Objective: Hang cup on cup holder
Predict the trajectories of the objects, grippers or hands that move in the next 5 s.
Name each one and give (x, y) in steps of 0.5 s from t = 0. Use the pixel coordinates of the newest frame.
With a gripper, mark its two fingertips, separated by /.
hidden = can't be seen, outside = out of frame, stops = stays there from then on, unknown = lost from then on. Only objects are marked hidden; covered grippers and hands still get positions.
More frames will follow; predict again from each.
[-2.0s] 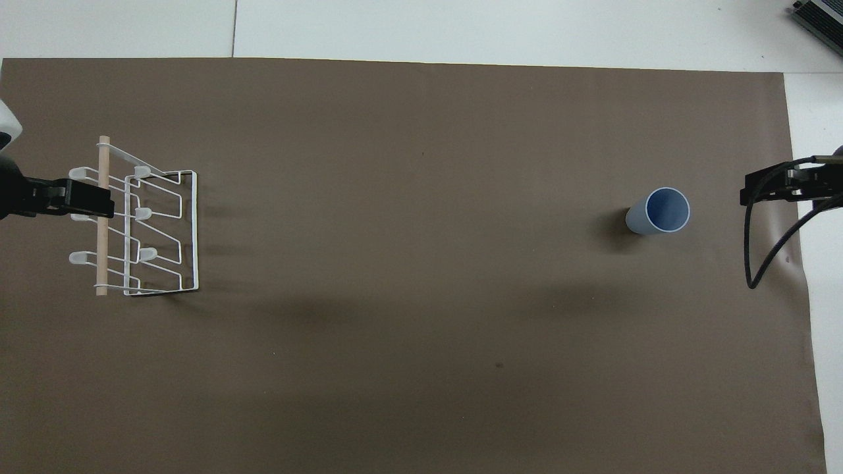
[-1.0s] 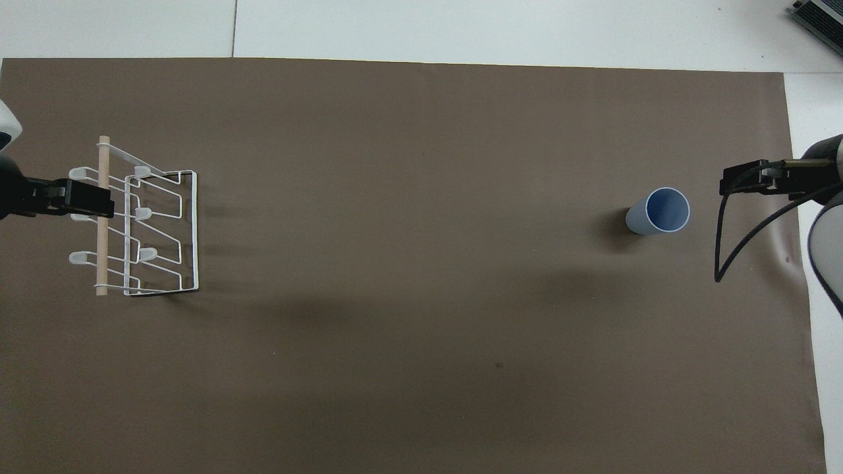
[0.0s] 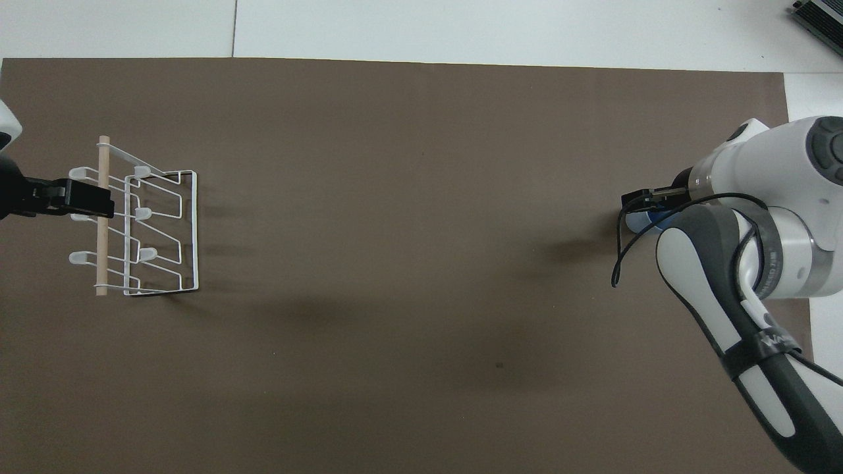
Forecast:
blue plastic cup: (659, 212) (659, 212) (659, 212) (659, 212) (658, 211) (659, 210) (667, 209) (676, 208) (693, 205) (710, 204) (691, 206)
robot's left gripper: (105, 208)/(31, 207) (105, 208)/(31, 207) (105, 208)/(31, 207) (105, 208)/(31, 207) (105, 208)/(31, 207) (105, 208)/(31, 207) (105, 208)/(31, 207) (98, 216)/(23, 217) (115, 223)/(51, 234) (159, 211)/(110, 252) (197, 178)/(183, 246)
robot's right gripper: (681, 203)/(629, 206) (672, 206)/(622, 209) (660, 206)/(612, 210) (647, 212)/(615, 214) (632, 213)/(630, 213) (633, 215)/(631, 216) (639, 216)/(637, 217) (654, 209)/(651, 210) (673, 204)/(671, 204) (691, 209)/(688, 209) (668, 215)/(664, 215)

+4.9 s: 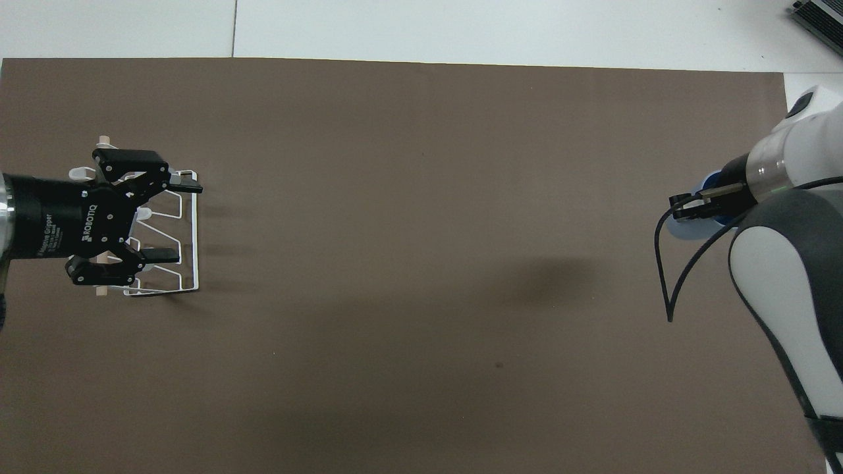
blue plastic cup: (701, 205) (635, 211) (558, 207) (487, 196) (425, 194) (405, 196) (395, 200) (396, 196) (393, 194) (374, 186) (335, 180)
robot's left gripper: (196, 185)/(176, 250) (237, 168)/(236, 243) (307, 186)/(308, 263) (349, 192)/(362, 263) (369, 180)/(388, 249) (366, 164)/(386, 233) (369, 157)/(386, 227) (373, 163)/(386, 216) (371, 162)/(383, 215) (360, 156)/(374, 208) (314, 145)/(328, 197)
robot's right gripper: (679, 214)/(676, 214) (611, 217)/(608, 217) (537, 211)/(535, 211) (470, 194)/(468, 194) (403, 185)/(401, 183) (393, 182)/(390, 180) (382, 185)/(380, 183) (384, 183)/(382, 181) (388, 186)/(378, 178) (411, 198)/(371, 167) (433, 195)/(383, 180)

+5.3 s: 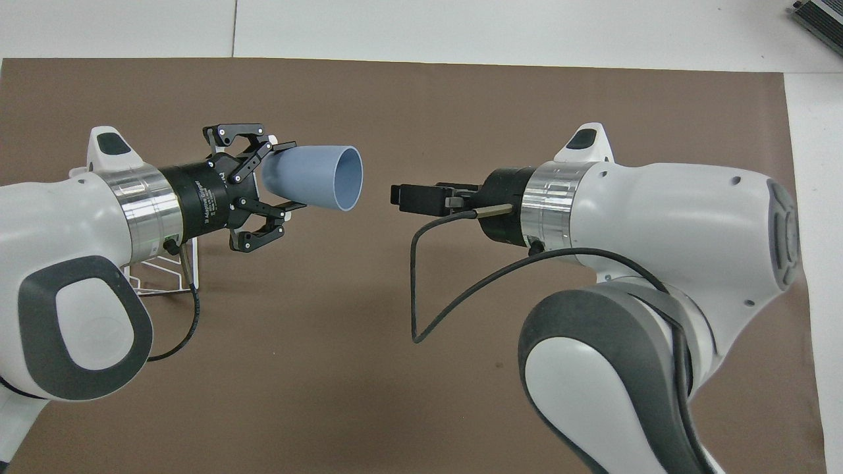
blue plastic cup: (314, 176) (246, 172) (163, 155) (116, 128) (116, 134) (127, 149) (138, 158) (151, 170) (166, 180) stops
robot's left gripper: (287, 145)/(296, 196) (224, 137)/(221, 185) (144, 113)/(119, 154) (101, 85)/(60, 116) (105, 91)/(61, 117) (117, 107)/(76, 132) (127, 118)/(87, 142) (133, 125)/(91, 150) (135, 117)/(83, 148) (166, 96)/(125, 138) (164, 94)/(119, 141)
robot's right gripper: (454, 195)/(400, 195) (530, 195)/(476, 217) (654, 191)/(594, 216) (748, 198)/(681, 213) (749, 208)/(681, 206) (751, 213)/(683, 210) stops

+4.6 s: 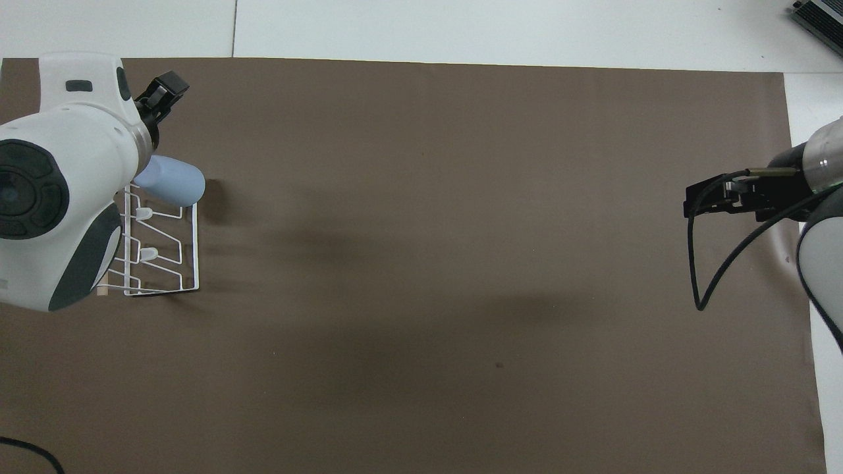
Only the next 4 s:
robot's left gripper: (171, 90)/(132, 136) (147, 100)/(95, 145) (125, 159)/(55, 179) (96, 216)/(17, 216) (96, 228)/(17, 228) (83, 226)/(7, 229) (103, 224)/(31, 224) (102, 225)/(29, 224) (94, 230)/(20, 228)

